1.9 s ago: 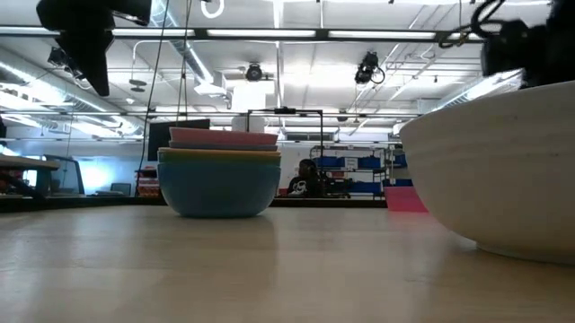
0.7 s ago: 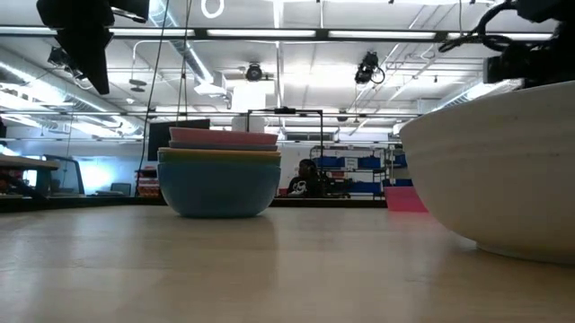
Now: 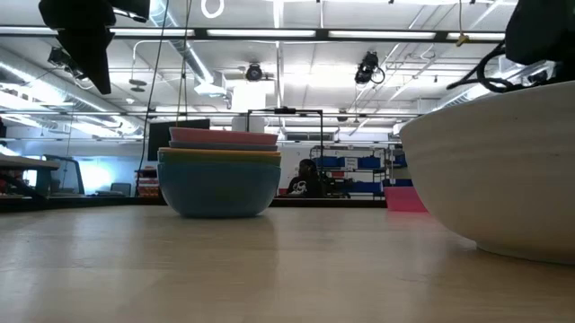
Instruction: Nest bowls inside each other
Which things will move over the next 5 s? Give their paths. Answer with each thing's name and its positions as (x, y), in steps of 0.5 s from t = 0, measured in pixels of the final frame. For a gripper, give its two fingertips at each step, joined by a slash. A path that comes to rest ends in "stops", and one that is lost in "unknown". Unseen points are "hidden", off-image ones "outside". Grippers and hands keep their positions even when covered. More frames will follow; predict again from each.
teal green bowl: hidden hidden (358, 33) (282, 59) (237, 86) (232, 114) (225, 130) stops
robot's left gripper: (108, 92)/(109, 93) (109, 92)/(110, 93) (122, 90)/(124, 90) (168, 70)/(172, 67) (186, 13)/(190, 6) outside outside (159, 33)/(161, 24) (160, 30)/(160, 16) stops
robot's right gripper: (551, 202)/(548, 200) (461, 126)/(461, 126) (353, 52)/(353, 52) (275, 73)/(275, 73) (253, 104)/(253, 104) (249, 113)/(253, 115) (248, 109)/(258, 114) (371, 93)/(371, 95) (494, 83)/(489, 95) (526, 124)/(518, 138) (534, 150)/(527, 163)

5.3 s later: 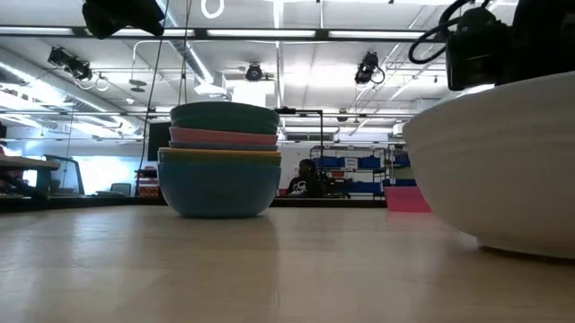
cream white bowl: (555, 165) (451, 126) (346, 86) (256, 64) (231, 106) (225, 122) stops
robot's left gripper: (163, 31)/(163, 18) (164, 31)/(165, 19) (166, 31)/(167, 19) outside outside outside (172, 25)/(173, 11) (36, 49)/(26, 29) outside outside outside
robot's right gripper: (520, 171)/(515, 181) (484, 171)/(484, 172) (319, 75)/(319, 75) (272, 72)/(272, 72) (249, 108)/(251, 109) (249, 84)/(257, 91) (310, 113)/(314, 111) (377, 39)/(381, 43) (422, 14)/(425, 25) (421, 31)/(424, 40) (422, 30)/(424, 39)

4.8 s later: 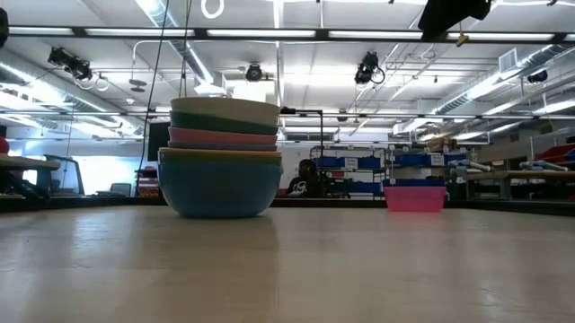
small orange plastic bowl: hidden hidden (168, 4) (217, 43) (226, 103) hidden hidden hidden hidden hidden hidden
robot's left gripper: outside outside (86, 36)/(86, 36) (216, 37)/(216, 37) (227, 101)/(227, 101) (232, 109)/(233, 109) (239, 96)/(240, 93) outside outside outside outside
robot's right gripper: (422, 30)/(424, 39) (421, 31)/(423, 39) (417, 32)/(420, 40) (414, 35)/(417, 42) (415, 33)/(418, 40) (413, 40)/(417, 46) (419, 92)/(424, 92) (389, 133)/(395, 134) (392, 183)/(398, 182) (392, 189)/(398, 187) (401, 198)/(401, 198)

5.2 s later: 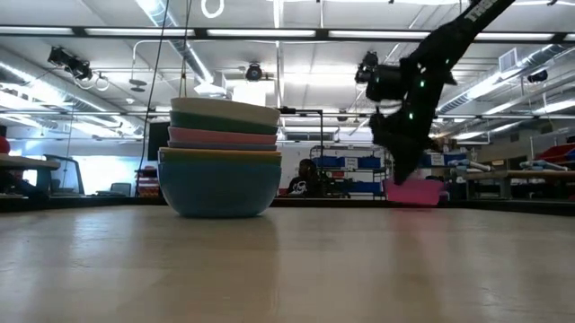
large blue bowl: (219, 190) (219, 190) (219, 190) (219, 190) (219, 190) (219, 190) (219, 190) (219, 190) (219, 190) (219, 190) (236, 190)
large light green bowl: (219, 180) (219, 180) (219, 180) (219, 180) (219, 180) (219, 180) (219, 180) (219, 180) (219, 180) (219, 180) (236, 181)
large yellow bowl: (219, 175) (219, 175) (219, 175) (219, 175) (219, 175) (219, 175) (219, 175) (219, 175) (219, 175) (219, 175) (235, 175)
grey-blue bowl: (223, 164) (223, 164) (223, 164) (223, 164) (223, 164) (223, 164) (223, 164) (223, 164) (223, 164) (223, 164) (238, 165)
pale pink bowl: (223, 153) (223, 153) (223, 153) (223, 153) (223, 153) (223, 153) (223, 153) (223, 153) (223, 153) (223, 153) (238, 154)
teal green bowl: (224, 138) (224, 138) (224, 138) (224, 138) (224, 138) (224, 138) (224, 138) (224, 138) (224, 138) (224, 138) (238, 140)
cream white bowl: (225, 124) (225, 124) (225, 124) (225, 124) (225, 124) (225, 124) (225, 124) (225, 124) (225, 124) (225, 124) (239, 125)
small bright pink plastic bowl: (413, 191) (340, 103) (264, 43) (237, 88) (235, 93) (227, 100) (227, 100) hidden hidden hidden hidden
robot's left gripper: outside outside outside outside outside outside outside outside (97, 74)/(106, 73) (114, 158)/(126, 159) (152, 181)/(164, 180)
robot's right gripper: (397, 187)/(397, 187) (335, 83)/(335, 83) (269, 11)/(269, 11) (233, 68)/(233, 68) (234, 68)/(234, 70) (233, 57)/(236, 66) (234, 72)/(237, 76) (244, 98)/(247, 101) outside outside outside

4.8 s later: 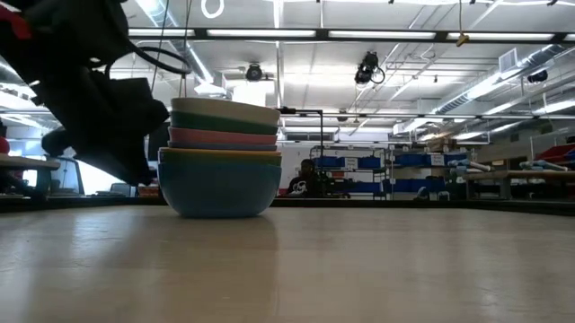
large blue bowl: (219, 190) (261, 190) (292, 190) (305, 190) stops
large light green bowl: (219, 180) (261, 181) (292, 182) (305, 182) stops
large yellow bowl: (219, 175) (260, 176) (292, 176) (305, 177) stops
grey-blue bowl: (223, 164) (260, 166) (293, 166) (305, 166) stops
pale pink bowl: (223, 153) (260, 155) (293, 155) (305, 156) stops
teal green bowl: (224, 138) (261, 142) (294, 142) (306, 142) stops
cream white bowl: (225, 124) (261, 127) (295, 127) (307, 127) stops
robot's left gripper: (137, 182)/(149, 181) (189, 169)/(200, 168) (232, 156)/(242, 151) outside outside outside outside outside (138, 17)/(131, 5) (143, 34)/(138, 25) (146, 49)/(140, 41)
robot's right gripper: outside outside outside outside outside outside outside outside outside (436, 2)/(433, 7) (435, 33)/(431, 37)

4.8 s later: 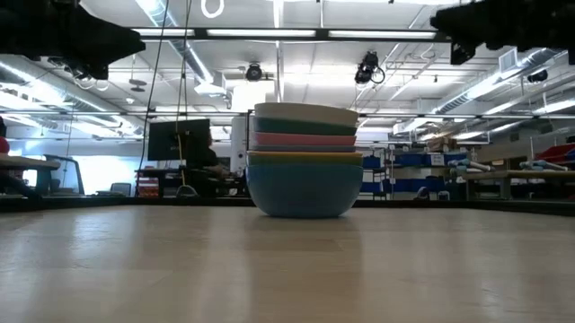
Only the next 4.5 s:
robot's left gripper: (144, 44)/(139, 35) (147, 63)/(140, 55) (136, 72)/(123, 62) (143, 75)/(132, 67) (143, 69)/(133, 61) stops
robot's right gripper: (435, 15)/(431, 19) (436, 53)/(432, 56) (440, 78)/(436, 81) (434, 80)/(431, 83) stops

